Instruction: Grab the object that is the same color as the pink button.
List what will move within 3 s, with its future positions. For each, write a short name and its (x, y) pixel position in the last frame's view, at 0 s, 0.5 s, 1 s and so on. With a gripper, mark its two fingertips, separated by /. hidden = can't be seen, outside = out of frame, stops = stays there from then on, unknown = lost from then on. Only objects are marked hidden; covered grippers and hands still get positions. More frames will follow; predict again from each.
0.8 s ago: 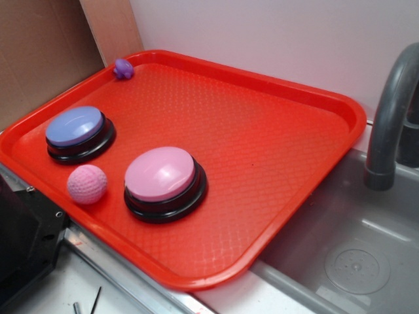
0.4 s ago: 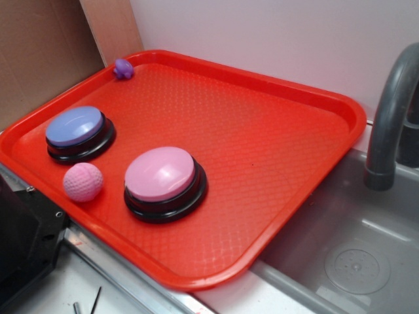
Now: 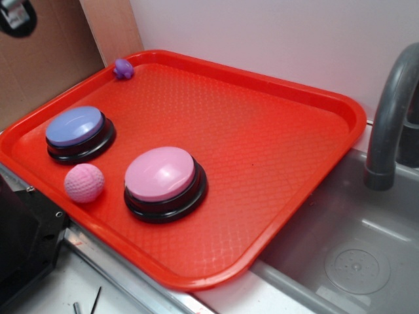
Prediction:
pink dimpled ball: (85, 183) (85, 183) (85, 183) (85, 183) (84, 157) (84, 124) (83, 91)
robot's right gripper: (2, 16)/(31, 30) (44, 65)/(66, 87) (79, 119)/(96, 145) (90, 158)/(102, 187) (89, 174)/(99, 201) (81, 177)/(89, 196) (80, 111)/(100, 126)

